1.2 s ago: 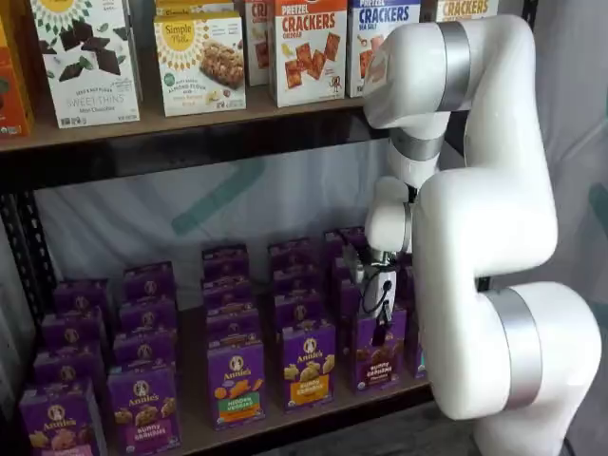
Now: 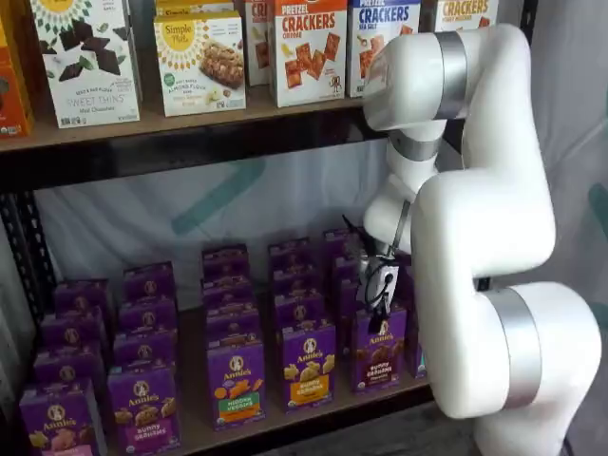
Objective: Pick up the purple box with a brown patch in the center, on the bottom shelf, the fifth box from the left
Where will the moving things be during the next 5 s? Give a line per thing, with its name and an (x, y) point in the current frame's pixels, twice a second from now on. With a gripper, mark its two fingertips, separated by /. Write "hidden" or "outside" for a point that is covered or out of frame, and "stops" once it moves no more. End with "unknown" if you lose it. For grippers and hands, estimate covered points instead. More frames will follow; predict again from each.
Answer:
purple chocolate Bunny Grahams box: (379, 350) (379, 350) (379, 350) (379, 350) (379, 350) (379, 350) (379, 350) (380, 352) (381, 355) (380, 362) (381, 370)
white gripper with black fingers: (373, 333)/(366, 311) (376, 334)/(368, 312) (379, 340)/(370, 318) (380, 343)/(371, 323) (379, 344)/(371, 326) (376, 346)/(371, 331) (374, 343)/(371, 332) (375, 343)/(372, 332) (375, 343)/(372, 332) (374, 350)/(372, 339) (375, 356)/(372, 346)

